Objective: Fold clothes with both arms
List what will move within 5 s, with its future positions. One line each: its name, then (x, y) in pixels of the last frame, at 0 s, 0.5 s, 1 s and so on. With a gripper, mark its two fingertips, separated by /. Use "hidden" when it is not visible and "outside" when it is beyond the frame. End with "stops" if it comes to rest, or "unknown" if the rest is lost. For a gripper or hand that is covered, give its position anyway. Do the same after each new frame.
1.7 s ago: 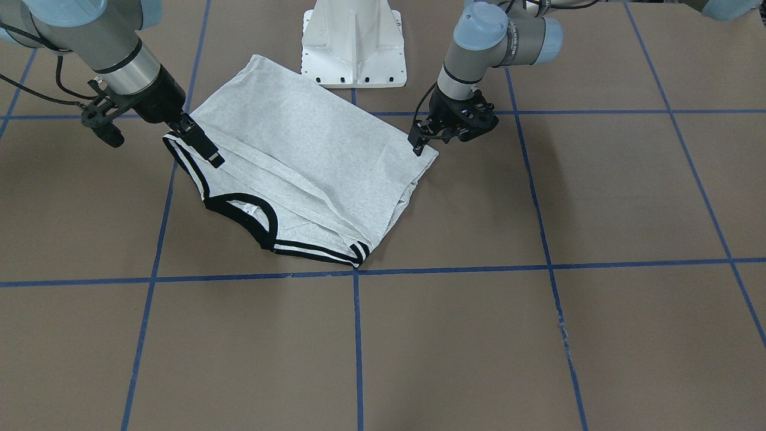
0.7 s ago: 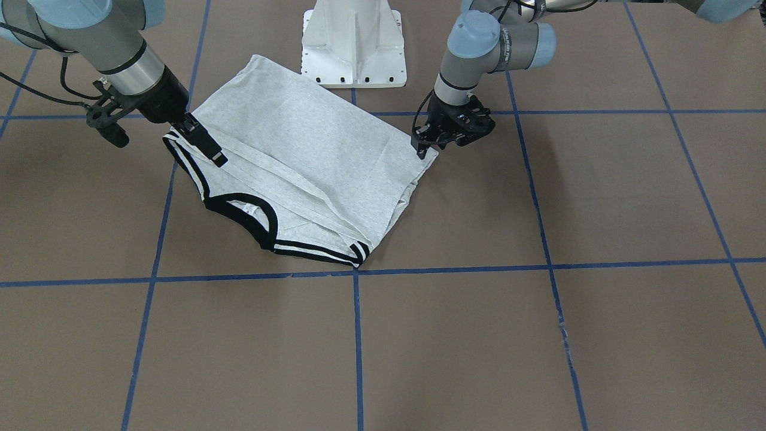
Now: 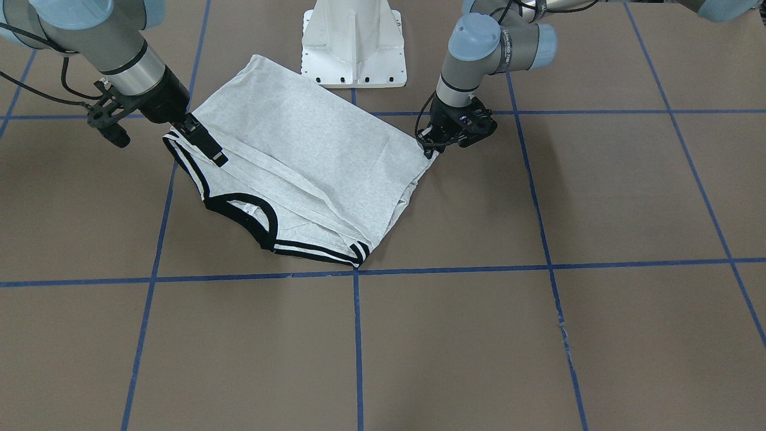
grey t-shirt with black trim: (304, 165) (319, 183) (334, 200) (349, 217) (354, 228) (358, 238) (362, 248) stops
robot's left gripper: (438, 152)/(427, 158) (438, 154)/(437, 155) (463, 182)/(462, 182) (474, 277)/(473, 277) (460, 339)/(459, 340) (459, 343)/(444, 347) (500, 280)/(464, 282) (518, 264)/(483, 264) (524, 263)/(488, 262) (523, 262)/(488, 261) (523, 257)/(487, 255)
robot's right gripper: (224, 163)/(201, 142) (223, 163)/(200, 141) (220, 163)/(197, 141) (220, 164)/(198, 142) (235, 174)/(212, 152) (278, 178)/(249, 159) (318, 159)/(282, 148) (332, 144)/(291, 141) (339, 152)/(300, 151) (328, 147)/(290, 145) (301, 135)/(263, 133)

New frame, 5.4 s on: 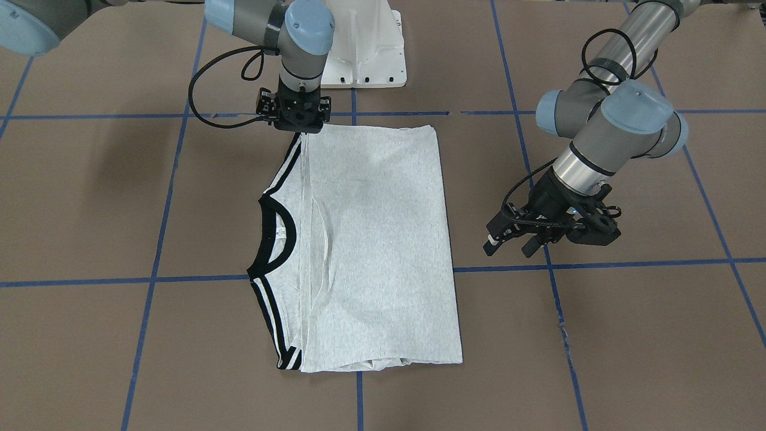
robot's left gripper: (523, 256)/(487, 254) (524, 255)/(488, 253) (524, 255)/(488, 253) (523, 250)/(487, 248) (524, 244)/(487, 242) (526, 242)/(489, 239) (532, 241)/(495, 239) (531, 239)/(495, 237) (490, 185)/(460, 184) (463, 137)/(438, 143) (437, 121)/(414, 129)
robot's right gripper: (310, 127)/(271, 123) (329, 139)/(294, 126) (323, 147)/(298, 129) (316, 145)/(298, 126) (313, 145)/(295, 125) (317, 138)/(297, 116) (315, 138)/(300, 122) (309, 132)/(308, 131) (304, 122)/(303, 121) stops

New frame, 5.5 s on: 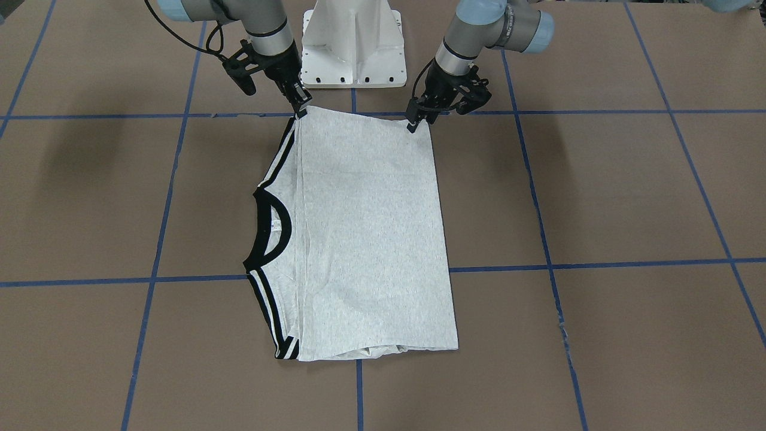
grey t-shirt with black trim: (357, 237) (357, 235) (356, 220) (354, 196) (355, 196) (358, 211) (362, 229) (365, 245) stops
robot's left gripper: (428, 124)/(410, 132) (424, 129)/(414, 133) (415, 121)/(414, 121) (403, 83)/(402, 83) (410, 83)/(409, 84) (421, 141)/(420, 141) (441, 207)/(440, 207) (461, 258)/(455, 259) (519, 298)/(483, 306) (575, 299)/(528, 294) (676, 269)/(622, 253)
robot's right gripper: (302, 116)/(301, 115) (302, 115)/(301, 114) (301, 114)/(300, 113) (293, 82)/(292, 81) (281, 99)/(280, 98) (284, 167)/(283, 165) (303, 218)/(302, 217) (306, 271)/(301, 265) (267, 349)/(237, 321) (151, 363)/(109, 338) outside

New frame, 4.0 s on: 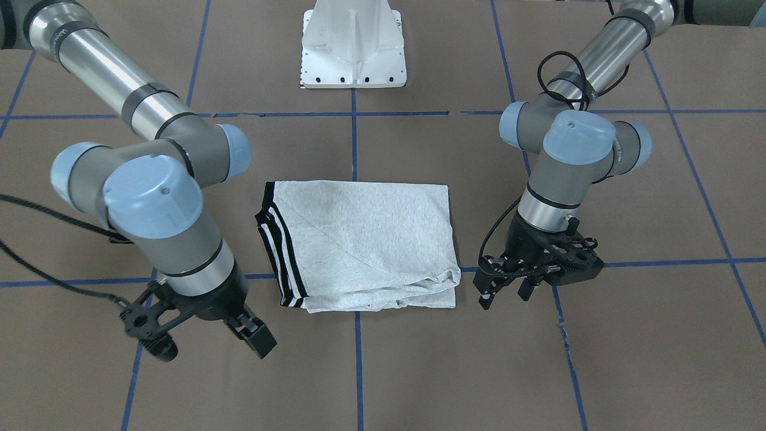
robot's left gripper: (520, 299)/(484, 306) (577, 298)/(530, 294) (678, 268)/(624, 253) outside/(756, 220) outside outside outside stops
robot's right gripper: (265, 350)/(235, 322) (147, 363)/(106, 338) outside outside outside outside outside outside outside outside outside

